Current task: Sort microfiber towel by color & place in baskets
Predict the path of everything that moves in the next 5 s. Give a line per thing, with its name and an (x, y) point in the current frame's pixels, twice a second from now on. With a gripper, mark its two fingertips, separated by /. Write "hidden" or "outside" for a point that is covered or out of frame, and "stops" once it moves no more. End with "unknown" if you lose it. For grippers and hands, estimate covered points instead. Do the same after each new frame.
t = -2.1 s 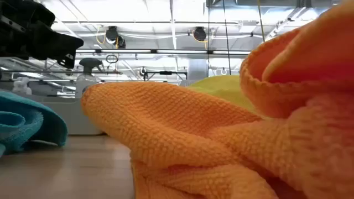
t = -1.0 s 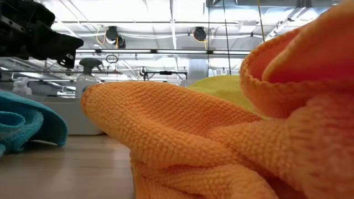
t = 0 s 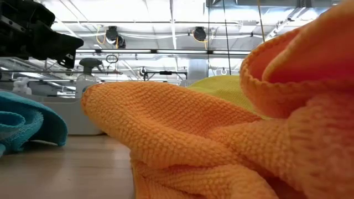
robot's left gripper: (82, 44)/(82, 44) (82, 44)/(82, 44) (82, 44)/(82, 44) (82, 44)/(82, 44) (82, 44)/(82, 44) (82, 44)/(82, 44) (82, 44)/(82, 44) (84, 45)/(84, 45) (81, 21)/(81, 21) outside outside

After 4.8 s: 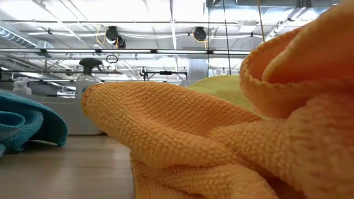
robot's left gripper: outside outside outside (161, 12)/(161, 12) (167, 29)/(167, 29) (173, 50)/(173, 50) (170, 60)/(169, 59) (176, 96)/(174, 95) (167, 131)/(164, 132) (168, 134)/(167, 134) (180, 109)/(180, 109)
robot's right gripper: (288, 47)/(287, 47) (288, 47)/(287, 47) (289, 31)/(288, 31) (292, 10)/(292, 11) outside (262, 27)/(262, 27) (253, 46)/(253, 46) (248, 75)/(247, 75) (248, 76)/(247, 76) (247, 75)/(246, 75) (239, 67)/(238, 67)

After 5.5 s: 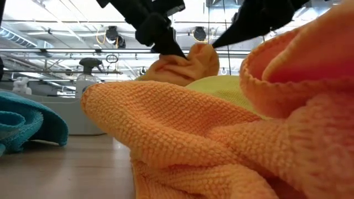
orange microfiber towel: (184, 73) (183, 67) (179, 59) (179, 52) (182, 46) (188, 36) (206, 4) (211, 11) (218, 14) (222, 12) (221, 8)
robot's left gripper: (186, 62)/(186, 62) (190, 51)/(190, 51) (189, 37)/(189, 37) (188, 32)/(187, 31) (166, 31)/(164, 35) (161, 35)/(159, 38) (195, 13)/(198, 10) (203, 20)/(208, 18) (205, 15)/(210, 13) (208, 13)/(209, 13) (208, 9)/(209, 9)
robot's right gripper: (213, 45)/(212, 45) (196, 54)/(199, 53) (180, 59)/(188, 59) (182, 58)/(183, 58) (188, 55)/(188, 55) (195, 40)/(195, 40) outside/(204, 0) (204, 3)/(204, 9) outside/(218, 15) outside/(218, 15) (232, 3)/(229, 25)

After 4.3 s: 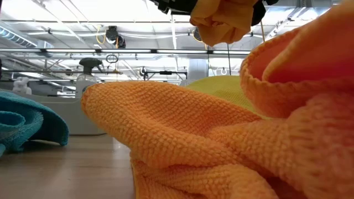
orange microfiber towel: (223, 14) (222, 9) (221, 5) (220, 2) (218, 2) (216, 1) (212, 1) (228, 4) (246, 16) (246, 19) (257, 4)
robot's left gripper: (207, 14)/(210, 13) (207, 13)/(208, 13) (208, 1)/(208, 1) outside outside outside outside (201, 6)/(204, 2) outside (198, 19)/(205, 17) outside
robot's right gripper: outside/(218, 14) (235, 13)/(232, 31) outside/(223, 10) outside/(222, 7) outside outside outside outside (229, 14)/(228, 16) outside outside

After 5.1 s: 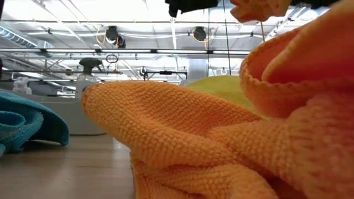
orange microfiber towel: (259, 1) (252, 3) (245, 5) (238, 7) (238, 11) (234, 20) (230, 23) (226, 23) (222, 23) stops
robot's left gripper: (216, 2)/outside outside (240, 9)/outside (241, 11)/outside (244, 6)/(244, 5) (235, 31)/(236, 31) (225, 31)/(226, 30) (214, 34)/(215, 33) (215, 33)/(215, 32) (215, 34)/(215, 33) (219, 31)/(219, 30)
robot's right gripper: outside outside outside outside outside (223, 15)/(223, 24) (240, 31)/(238, 43) (249, 31)/(243, 40) (247, 10)/(239, 19) (243, 20)/(243, 24) (241, 8)/(239, 11)

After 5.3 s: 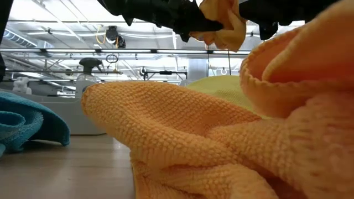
orange microfiber towel: (221, 21) (223, 15) (222, 18) (222, 15) (225, 6) (228, 4) (226, 7) (224, 10) (223, 9) (220, 4) (218, 1)
robot's left gripper: (220, 27)/(220, 26) (223, 16)/(223, 16) (220, 20)/(220, 21) (217, 28)/(216, 30) (224, 7)/(224, 8) (224, 4)/(224, 5) (223, 10)/(223, 10) (207, 32)/(205, 28) (181, 54)/(176, 47) (188, 51)/(191, 46) (173, 50)/(176, 42)
robot's right gripper: (237, 9)/(236, 12) (241, 23)/(238, 31) (247, 23)/(247, 36) outside/(247, 24) outside/(237, 23) outside/(225, 10) outside/(222, 0) (223, 3)/(223, 4) (233, 2)/(233, 3) outside outside/(209, 0)

